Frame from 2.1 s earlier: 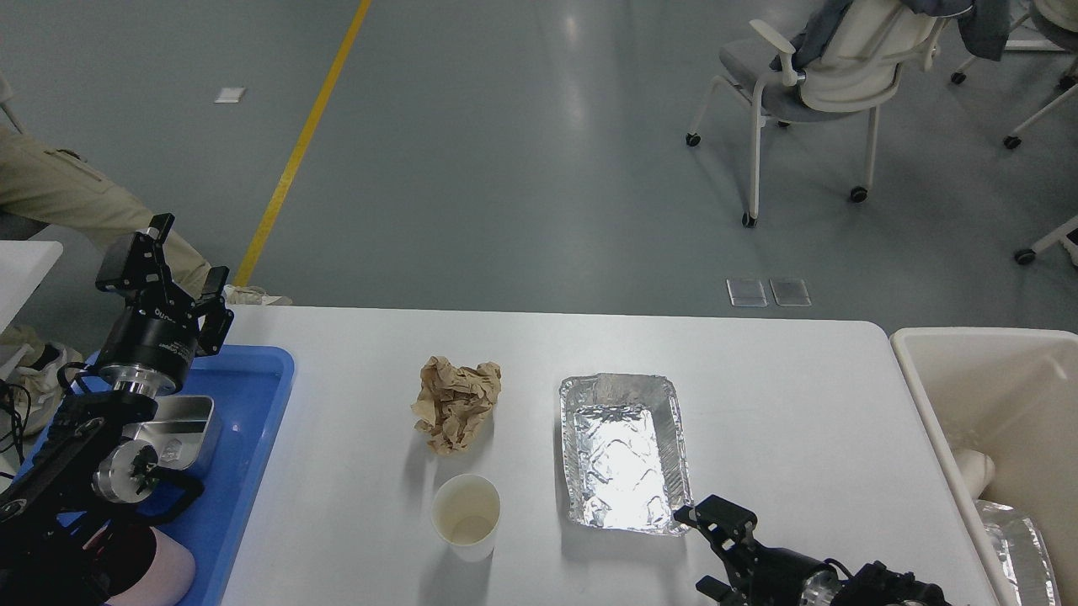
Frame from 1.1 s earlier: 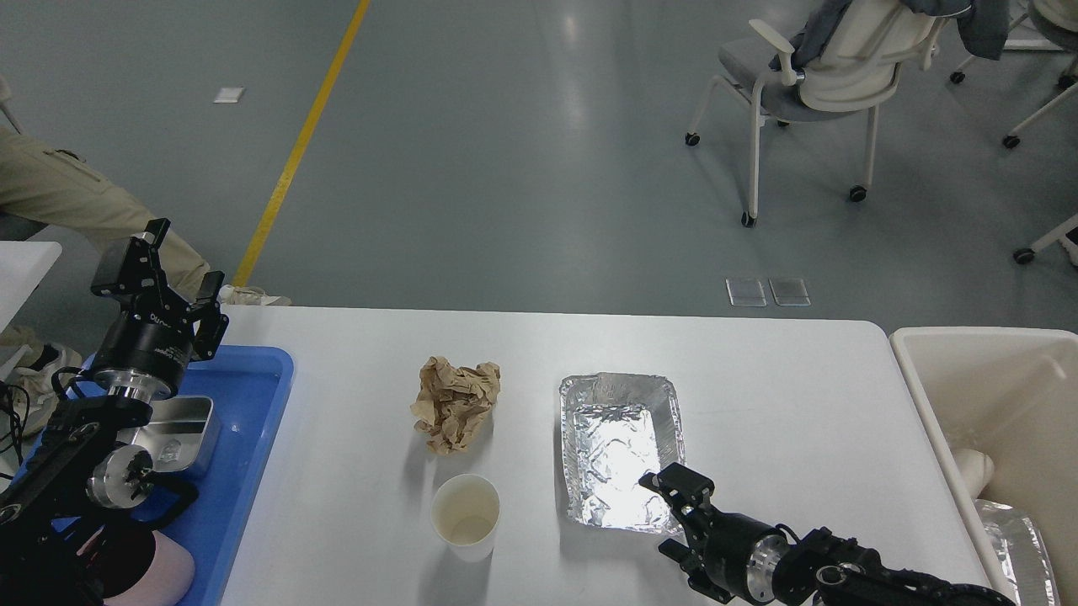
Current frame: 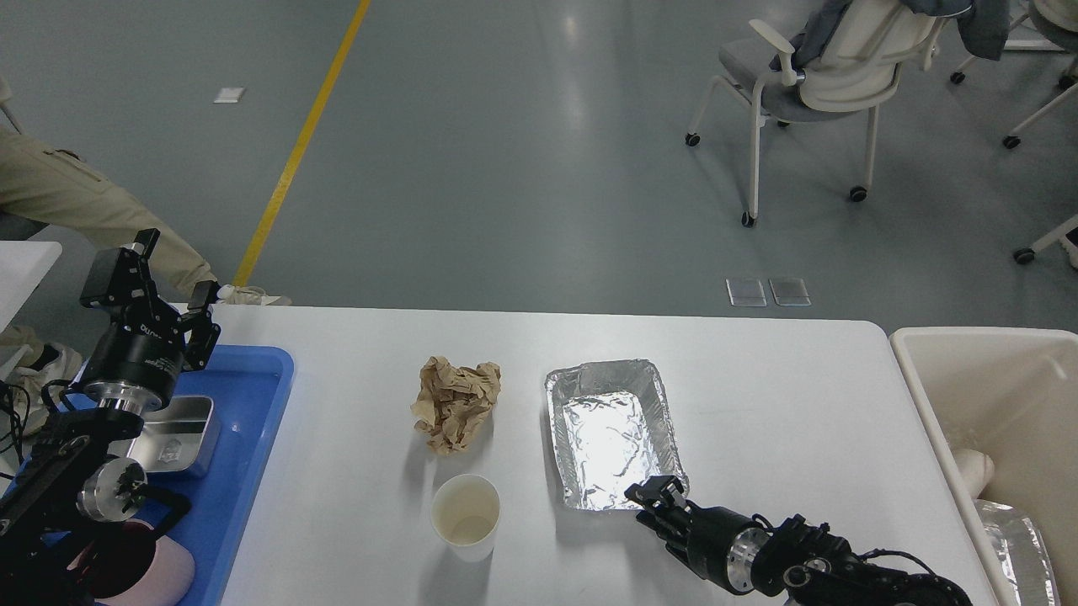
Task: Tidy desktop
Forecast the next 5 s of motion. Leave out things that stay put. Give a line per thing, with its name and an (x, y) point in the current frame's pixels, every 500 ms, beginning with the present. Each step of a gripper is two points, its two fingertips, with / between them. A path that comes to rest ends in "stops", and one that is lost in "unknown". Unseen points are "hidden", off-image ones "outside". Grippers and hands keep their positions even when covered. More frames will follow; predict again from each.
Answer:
aluminium foil tray: (613, 434) (606, 436) (642, 412) (664, 343) (590, 318) (572, 325) (569, 337) (562, 357) (559, 368) (551, 363) (547, 350)
robot's left gripper: (158, 231)/(209, 280) (137, 239)/(191, 287) (123, 239)/(179, 286) (130, 235)/(186, 283) (125, 240)/(180, 287) (126, 243)/(181, 291) (125, 250)/(179, 297) (123, 256)/(176, 304) (128, 272)/(174, 323) (67, 293)/(56, 353) outside
robot's right gripper: (626, 489)/(635, 506) (643, 487)/(643, 487) (702, 448)/(702, 448) (746, 333)/(746, 333) (652, 290)/(652, 290) (633, 306)/(633, 306) (666, 332)/(666, 332) (647, 363)/(647, 363) (642, 376)/(642, 376) (627, 375)/(627, 375) (628, 357)/(628, 357)

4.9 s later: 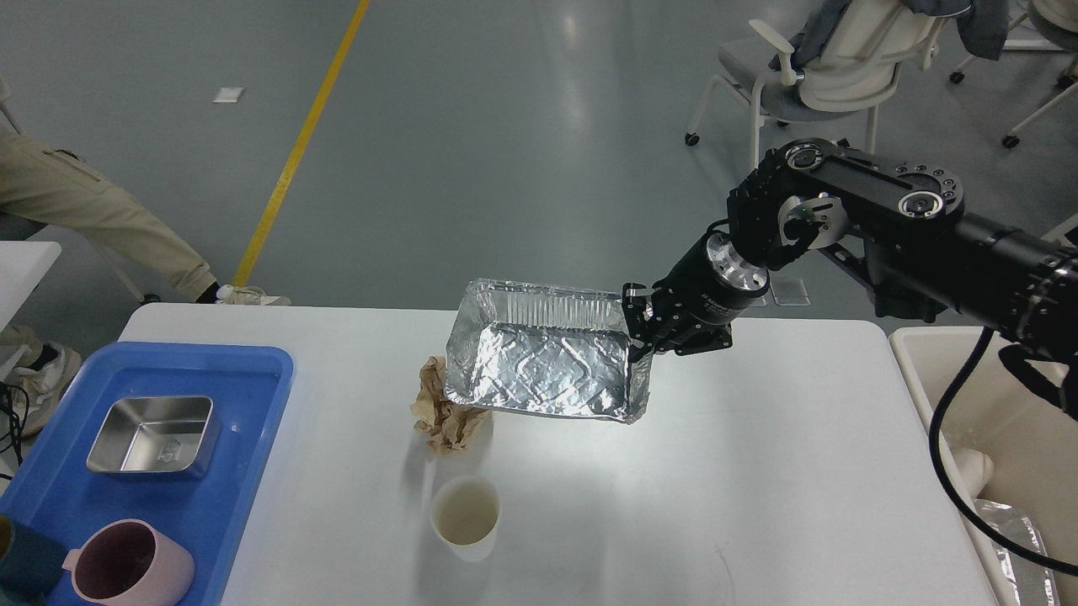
white paper cup: (467, 517) (467, 517) (467, 517) (467, 517) (467, 517) (467, 517) (467, 517) (467, 517) (467, 517) (458, 527) (438, 530)
robot's left gripper: outside (48, 362)/outside (172, 417)/(126, 376) (372, 433)/(353, 372) (434, 512)/(433, 442) (433, 525)/(431, 456) (444, 515)/(437, 448) (455, 520)/(444, 455) (463, 522)/(453, 469) (451, 516)/(444, 474) (437, 504)/(437, 504)

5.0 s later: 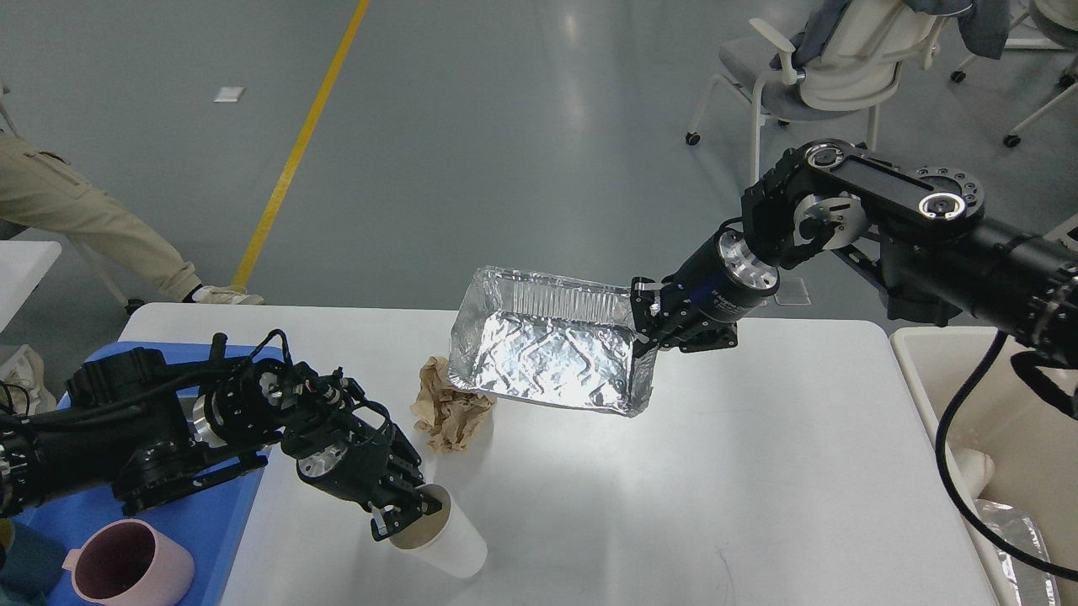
white paper cup: (438, 530) (411, 527) (300, 498) (224, 436) (209, 226) (271, 90) (468, 191) (566, 301) (586, 319) (598, 330) (600, 333)
robot's left gripper: (437, 504)/(437, 504) (408, 501)/(408, 501) (277, 465)/(277, 465) (207, 419)/(207, 419) (188, 239)/(188, 239) (263, 85)/(263, 85) (459, 177)/(458, 176) (561, 276)/(561, 274) (613, 311)/(604, 278) (636, 311)/(611, 248) (514, 153)/(462, 129)

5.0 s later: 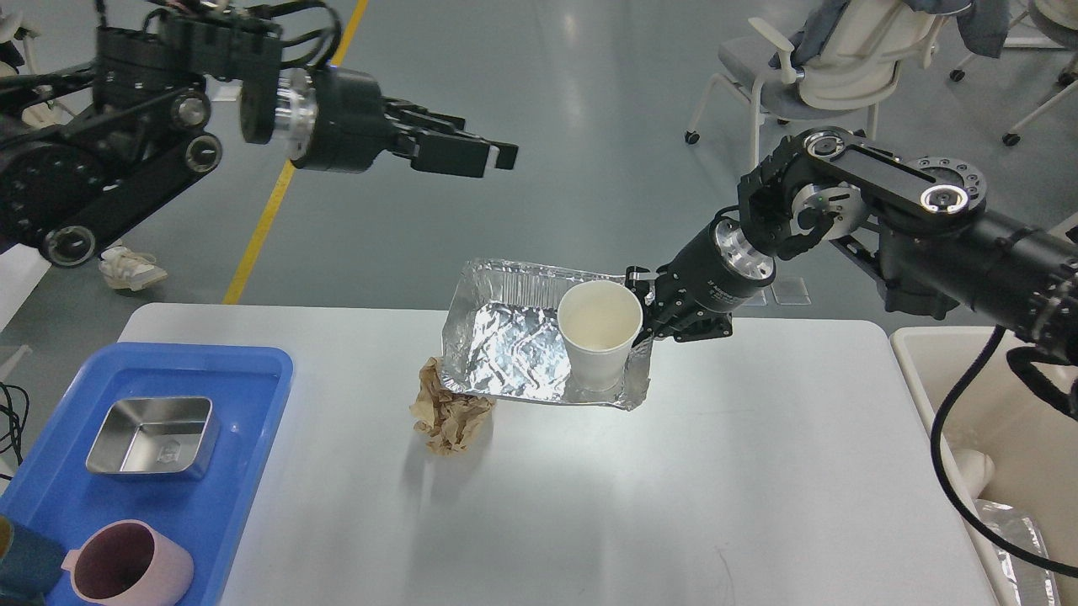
crumpled brown paper: (456, 404) (456, 404) (456, 404) (456, 404) (456, 404) (456, 404) (456, 404) (468, 403) (493, 409) (456, 412) (379, 365)
robot's left gripper: (512, 152)/(459, 129) (236, 210)/(190, 233) (125, 334)/(71, 369) (81, 325)/(36, 368) (231, 331)/(174, 294) (362, 370)/(330, 312) (429, 397)/(402, 342) (463, 406)/(435, 355) (468, 415)/(468, 415) (426, 416)/(426, 416) (335, 385)/(334, 385)

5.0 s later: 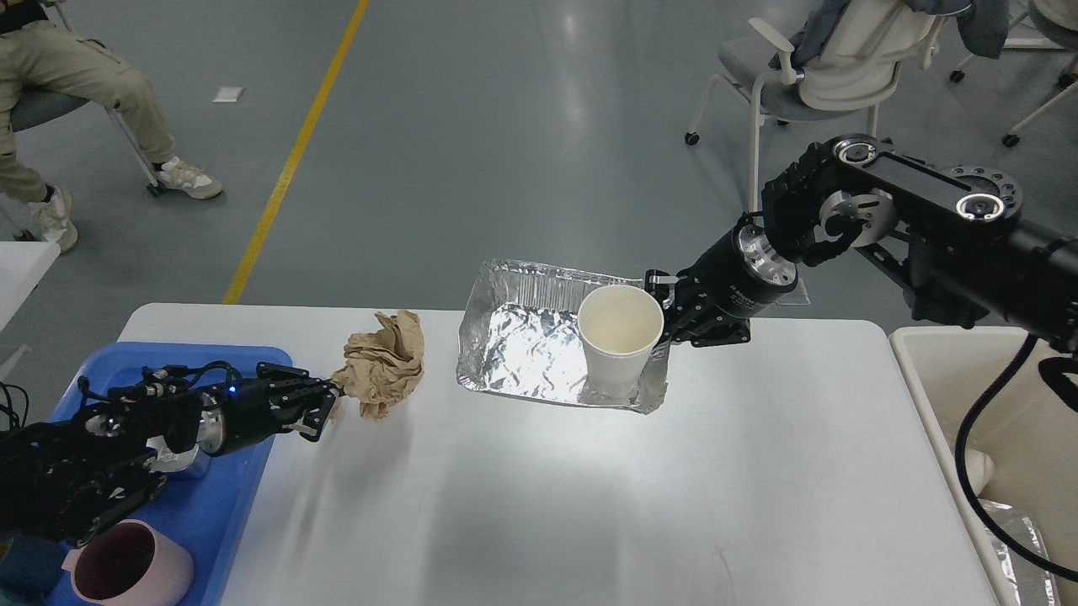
aluminium foil tray: (564, 335) (561, 337) (558, 333) (551, 328) (545, 322) (540, 323) (540, 322) (550, 317) (559, 312) (593, 298) (621, 286)
white paper cup: (620, 338) (615, 340) (613, 335) (605, 329) (603, 325) (599, 325) (598, 324) (604, 319) (610, 313) (642, 303) (670, 295)
crumpled brown paper: (382, 364) (294, 392) (124, 310) (195, 170) (366, 196) (469, 216) (505, 245) (509, 274) (512, 302) (546, 288) (576, 273)
robot's left gripper: (338, 384)/(338, 383) (249, 414)/(249, 414) (102, 341)/(100, 341) (152, 179)/(150, 179) (326, 189)/(323, 186) (436, 198)/(434, 194) (471, 254)/(445, 206) (523, 253)/(484, 189) (451, 172)/(396, 138) (267, 121)/(253, 168) (96, 153)/(159, 214)
robot's right gripper: (642, 345)/(642, 345) (638, 345)/(638, 345) (635, 341)/(635, 341) (628, 334)/(628, 334) (625, 329)/(625, 329) (621, 329)/(621, 329) (619, 323)/(619, 323) (624, 318)/(624, 318) (641, 316)/(641, 316) (672, 309)/(672, 309) (707, 300)/(707, 300)

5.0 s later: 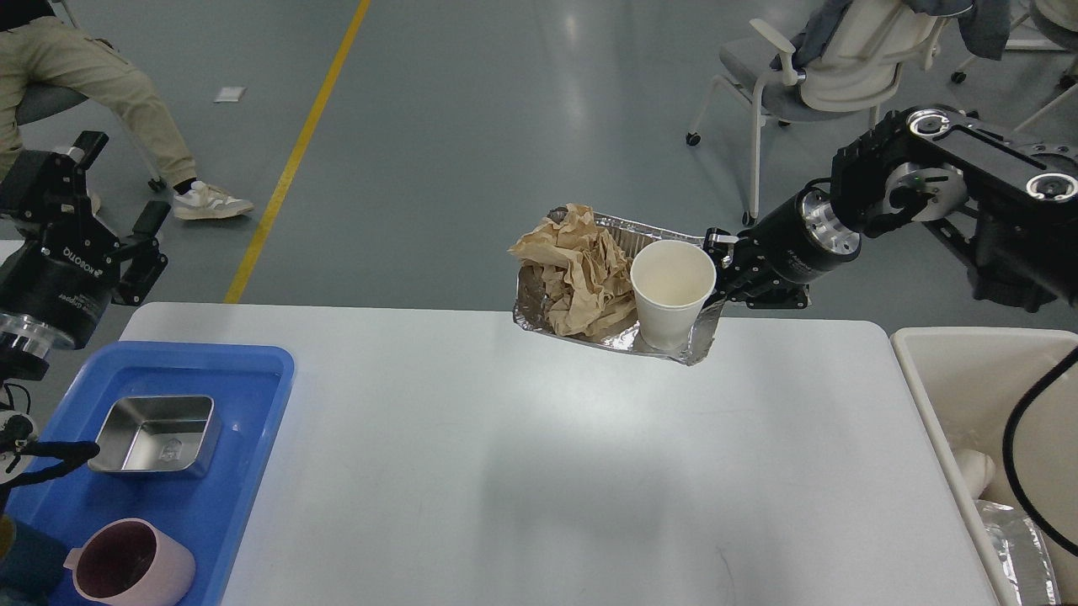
aluminium foil tray: (622, 286) (677, 279) (781, 275) (873, 279) (992, 301) (1056, 341) (1069, 372) (1035, 531) (1033, 551) (1033, 552) hidden
white paper cup: (670, 295) (724, 291) (827, 291) (925, 301) (1034, 320) (1075, 363) (1076, 399) (1043, 571) (1035, 572) (1033, 571) hidden
crumpled brown paper: (576, 273) (633, 263) (739, 252) (838, 249) (966, 257) (1030, 296) (1045, 327) (997, 490) (1000, 513) (1000, 513) hidden
robot's left gripper: (95, 154)/(158, 215) (45, 217)/(137, 257) (58, 236)/(147, 275) (56, 247)/(145, 286) (64, 257)/(151, 296) (62, 270)/(148, 309) (65, 285)/(151, 323) (64, 293)/(149, 332) (58, 290)/(144, 329) (62, 306)/(147, 343) (28, 319)/(118, 354)
robot's right gripper: (707, 300)/(707, 300) (754, 300)/(754, 300) (861, 307)/(861, 307) (948, 328)/(948, 328) (1072, 367)/(1072, 367) outside outside outside (1076, 449)/outside (902, 217)/(891, 284) (830, 118)/(767, 172)

